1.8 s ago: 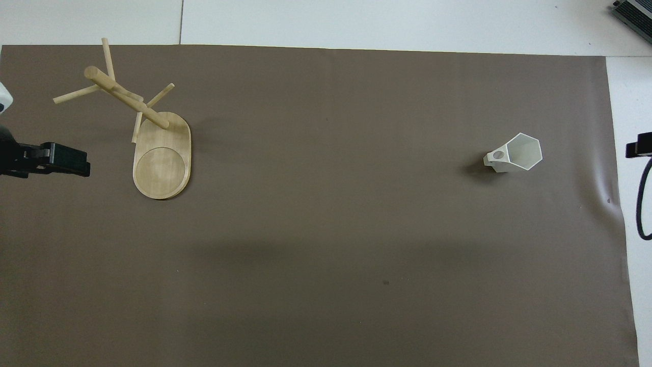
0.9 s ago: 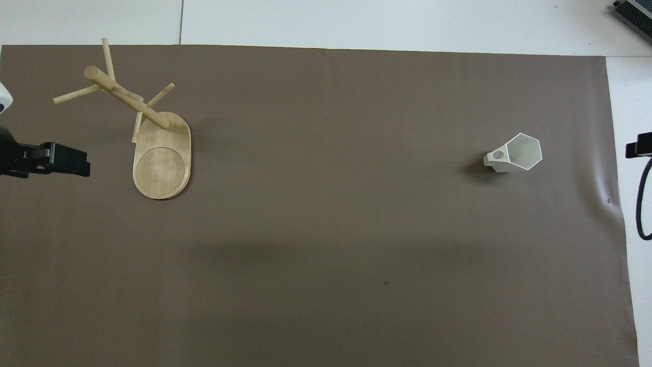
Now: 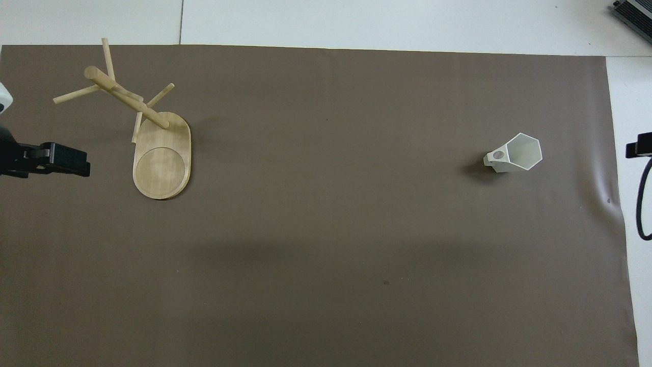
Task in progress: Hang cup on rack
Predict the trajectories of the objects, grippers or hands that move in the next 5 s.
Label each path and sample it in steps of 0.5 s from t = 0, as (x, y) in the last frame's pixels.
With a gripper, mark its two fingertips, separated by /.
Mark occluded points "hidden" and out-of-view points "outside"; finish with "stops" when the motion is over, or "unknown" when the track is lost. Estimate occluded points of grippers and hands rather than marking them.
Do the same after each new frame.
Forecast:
robot's right gripper: outside/(632, 151) outside/(632, 151) outside/(632, 151) outside/(632, 151) outside/(617, 155) (627, 158)/(577, 154) (579, 153)/(537, 150) (568, 150)/(528, 147) (558, 150)/(519, 147) (558, 152)/(519, 151) (559, 157)/(523, 157)

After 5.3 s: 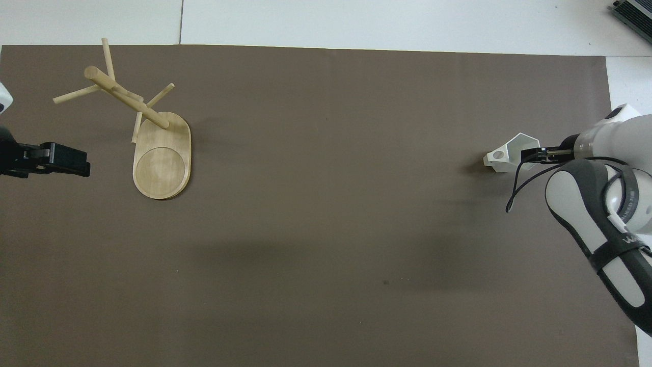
white hexagonal cup: (515, 154) (516, 155) (517, 156) (517, 157) (529, 156) (549, 160) (543, 169) (478, 180) (370, 199) (306, 210) (276, 198)
robot's left gripper: (83, 169)/(24, 171) (83, 169)/(24, 171) (83, 169)/(24, 171) (88, 173)/(30, 175) (110, 192)/(53, 194) (139, 202)/(90, 225) (194, 208)/(162, 252) (209, 161)/(211, 216) (221, 150)/(229, 201) (255, 173)/(258, 224) (255, 183)/(255, 235)
robot's right gripper: (558, 158)/(523, 158) (545, 158)/(530, 158) (540, 157)/(537, 157) (540, 159)/(537, 159) (556, 156)/(553, 156) (587, 161)/(584, 161) (549, 173)/(545, 173) (469, 184)/(466, 184) (378, 208)/(374, 207) (323, 213)/(319, 212) (306, 199)/(303, 198)

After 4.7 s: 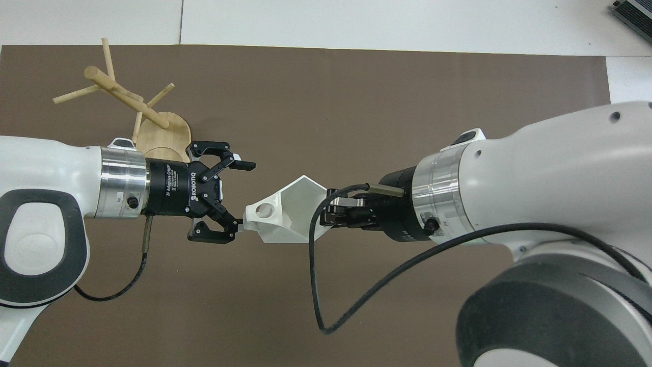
white hexagonal cup: (289, 212) (268, 190) (267, 191) (265, 193) (264, 195) (264, 195) (264, 195) (264, 195) (264, 195) (257, 193) (243, 183)
robot's left gripper: (258, 181)/(258, 233) (242, 174)/(243, 226) (228, 156)/(234, 207) (230, 156)/(235, 208) (231, 168)/(231, 221) (235, 170)/(233, 225) (251, 170)/(250, 225) (257, 173)/(255, 227) (259, 180)/(259, 221) (254, 186)/(256, 226) (228, 176)/(234, 212)
robot's right gripper: (312, 199)/(309, 198) (306, 199)/(303, 198) (303, 202)/(300, 201) (304, 202)/(301, 201) (303, 204)/(299, 203) (303, 204)/(299, 203) (303, 204)/(299, 202) (304, 203)/(300, 202) (304, 204)/(300, 202) (302, 201)/(298, 200) (310, 204)/(290, 198)

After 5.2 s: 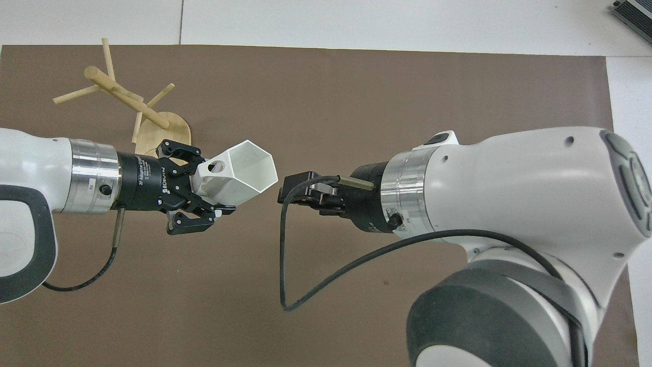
white hexagonal cup: (235, 175) (215, 146) (197, 131) (186, 117) (175, 106) (170, 103) (165, 100) (154, 96) (148, 94) (150, 101) (147, 101)
robot's left gripper: (223, 172)/(231, 206) (201, 150)/(216, 177) (178, 130)/(198, 153) (172, 123)/(194, 143) (162, 116)/(186, 132) (157, 113)/(182, 127) (155, 112)/(180, 124) (144, 110)/(171, 119) (142, 109)/(168, 117) (132, 108)/(169, 118) (113, 105)/(150, 120)
robot's right gripper: (320, 206)/(283, 195) (330, 207)/(281, 192) (342, 198)/(295, 181) (390, 169)/(344, 159) (452, 136)/(410, 132) (508, 127)/(464, 141) (556, 134)/(517, 159) (598, 134)/(560, 165) (649, 132)/(603, 165) outside/(611, 160) outside/(602, 153)

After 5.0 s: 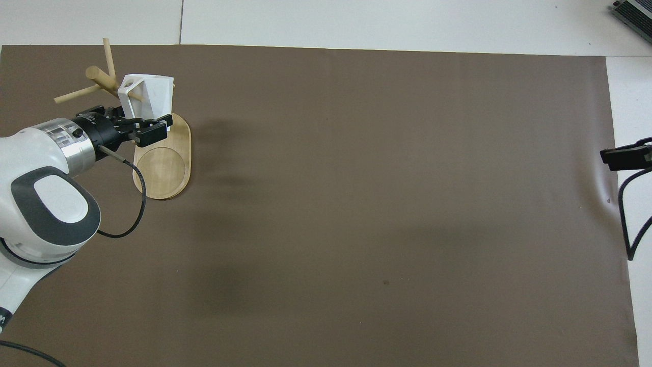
robot's left gripper: (115, 105)/(152, 120) (68, 101)/(110, 130) (33, 91)/(66, 140) (39, 101)/(26, 156) (56, 143)/(4, 165) (47, 170)/outside (65, 178)/(3, 180) (63, 179)/outside (77, 183)/(14, 178) stops
robot's right gripper: outside/(602, 152) (641, 162)/(587, 157) (642, 163)/(589, 157) (644, 162)/(590, 158) (644, 162)/(591, 158) (644, 163)/(590, 159) (643, 164)/(590, 160) (643, 164)/(590, 160) (643, 164)/(589, 160) (639, 164)/(586, 160) (633, 163)/(580, 160)

